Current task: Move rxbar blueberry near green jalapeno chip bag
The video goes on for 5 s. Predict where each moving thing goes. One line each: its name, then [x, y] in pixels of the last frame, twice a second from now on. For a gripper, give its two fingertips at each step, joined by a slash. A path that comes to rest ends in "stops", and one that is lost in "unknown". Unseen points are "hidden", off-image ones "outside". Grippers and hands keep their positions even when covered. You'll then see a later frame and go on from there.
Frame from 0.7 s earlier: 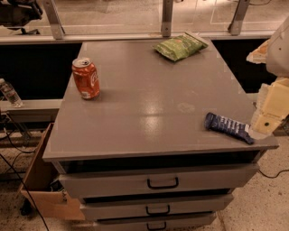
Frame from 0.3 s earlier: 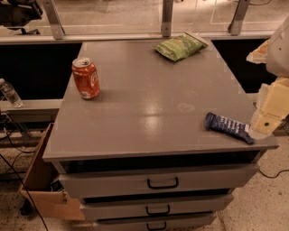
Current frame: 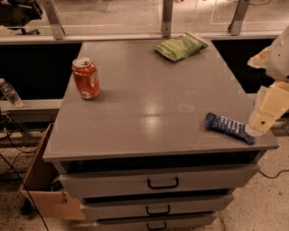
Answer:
blue rxbar snack bar: [229, 128] [229, 128] [229, 128] [229, 127] [227, 122] [226, 118] [226, 114] [233, 94] [234, 83] [229, 76] [222, 61]
robot gripper: [252, 131]/[249, 63] [245, 128]/[249, 71] [241, 130]/[249, 80] [237, 131]/[246, 90] [232, 128]/[238, 102] [229, 124]/[233, 108] [229, 118]/[233, 105] [235, 99]/[240, 85] [237, 87]/[242, 73] [231, 80]/[237, 67] [224, 65]/[231, 54]

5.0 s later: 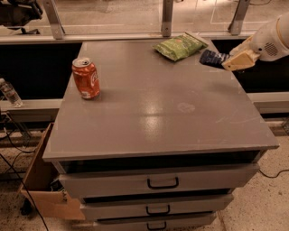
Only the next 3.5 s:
blue rxbar snack bar: [222, 61] [212, 56] [204, 55] [201, 57] [198, 62] [196, 67] stops
robot gripper: [224, 65]/[231, 54] [214, 60]/[221, 50] [206, 58]/[213, 50] [202, 60]/[208, 52] [198, 64]/[207, 53] [197, 66]/[208, 55] [202, 66]/[213, 56] [205, 66]/[216, 56]

